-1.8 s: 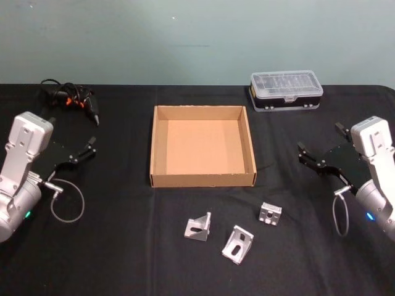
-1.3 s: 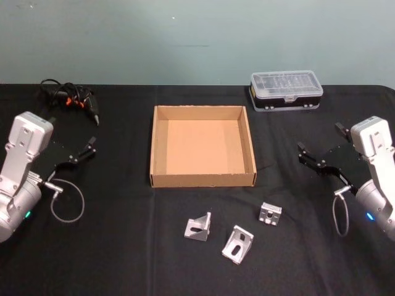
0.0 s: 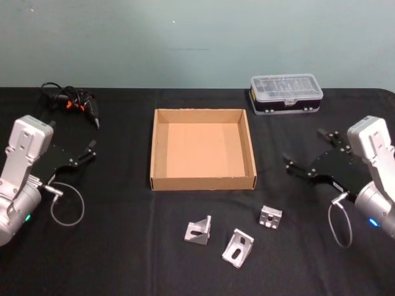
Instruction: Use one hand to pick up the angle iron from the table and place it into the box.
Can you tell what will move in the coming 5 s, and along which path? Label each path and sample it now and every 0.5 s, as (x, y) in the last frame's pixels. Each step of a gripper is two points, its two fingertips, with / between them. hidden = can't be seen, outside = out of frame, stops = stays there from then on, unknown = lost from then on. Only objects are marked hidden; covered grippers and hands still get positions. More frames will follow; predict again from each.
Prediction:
silver angle bracket: (270, 216) (270, 216) (270, 216) (270, 216) (270, 216) (270, 216) (270, 216) (270, 218) (273, 219) (272, 206) (263, 177)
robot's right gripper: (286, 155)/(318, 132) (271, 178)/(297, 148) (277, 207)/(300, 174) (277, 230)/(298, 196) (269, 237)/(289, 204) (265, 237)/(286, 203) (267, 233)/(284, 206) (273, 225)/(280, 213) (277, 221)/(279, 218) (275, 215)/(277, 212) (270, 186)/(272, 184)

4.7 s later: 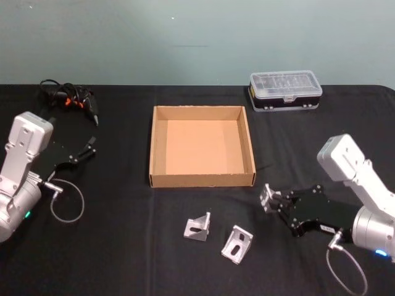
silver angle bracket: (270, 198) (259, 163) (246, 147) (237, 140) (229, 138) (224, 138) (222, 140) (220, 142) (220, 141) (220, 141) (221, 146)
robot's right gripper: (274, 204)/(276, 201) (263, 169)/(265, 167) (247, 148)/(249, 146) (236, 139)/(238, 137) (229, 137)/(231, 135) (223, 139)/(225, 137) (221, 142)/(223, 140) (219, 143)/(221, 141) (220, 142)/(222, 141) (220, 143)/(222, 140) (213, 148)/(225, 135)

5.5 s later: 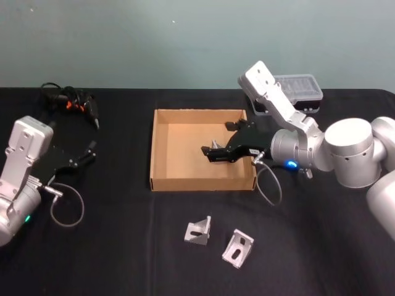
silver angle bracket: (238, 246) (238, 246) (238, 246) (238, 246) (238, 246) (238, 246) (238, 246) (238, 246) (238, 246) (237, 246) (231, 239)
robot's right gripper: (205, 147)/(227, 123) (211, 160)/(234, 133) (217, 208)/(237, 175) (228, 239)/(250, 206) (233, 250)/(255, 218) (230, 250)/(253, 220) (230, 251)/(252, 220) (230, 250)/(252, 221) (234, 244)/(247, 226) (241, 236)/(244, 233) (240, 234)/(242, 232)

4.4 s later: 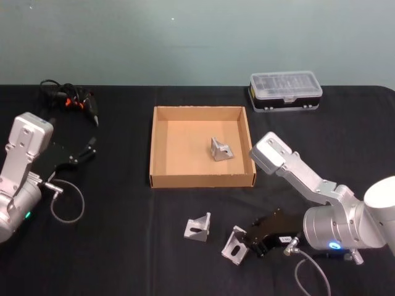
silver angle bracket: (238, 246) (235, 247) (215, 210) (208, 191) (200, 171) (193, 152) (192, 153) stops
robot's right gripper: (240, 238)/(244, 232) (242, 236)/(244, 233) (222, 200)/(224, 197) (209, 155)/(211, 153) (203, 138)/(205, 136) (197, 140)/(199, 138) (195, 144)/(197, 142) (193, 146)/(198, 140) (187, 152)/(202, 136) (189, 155)/(211, 129) (203, 184)/(225, 154)

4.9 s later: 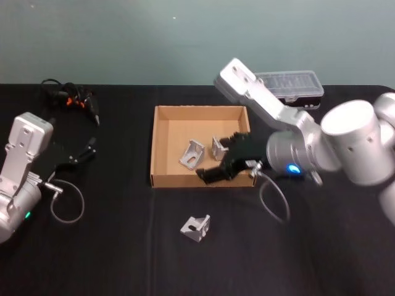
silver angle bracket: (195, 229) (195, 229) (195, 229) (195, 229) (195, 229) (195, 229) (194, 227) (194, 210) (200, 169) (211, 143) (217, 136)
robot's right gripper: (201, 174)/(223, 145) (202, 227)/(225, 192) (203, 245)/(223, 209) (194, 243)/(214, 208) (189, 243)/(209, 209) (190, 240)/(207, 211) (194, 233)/(203, 218) (192, 221)/(201, 205) (199, 172)/(208, 157) (215, 137)/(225, 124) (224, 123)/(235, 112)

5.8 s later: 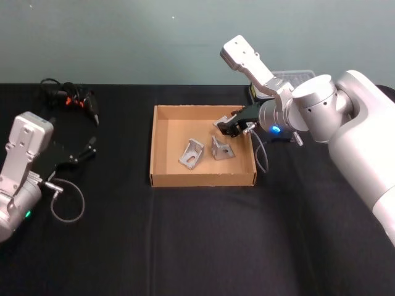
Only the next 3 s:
silver angle bracket: (226, 124) (226, 129) (226, 133) stops
robot's right gripper: (222, 127)/(233, 118) (221, 129)/(232, 120) (216, 134)/(237, 116) (215, 135)/(239, 115) (213, 131)/(238, 110) (220, 132)/(247, 109) (224, 140)/(253, 116)

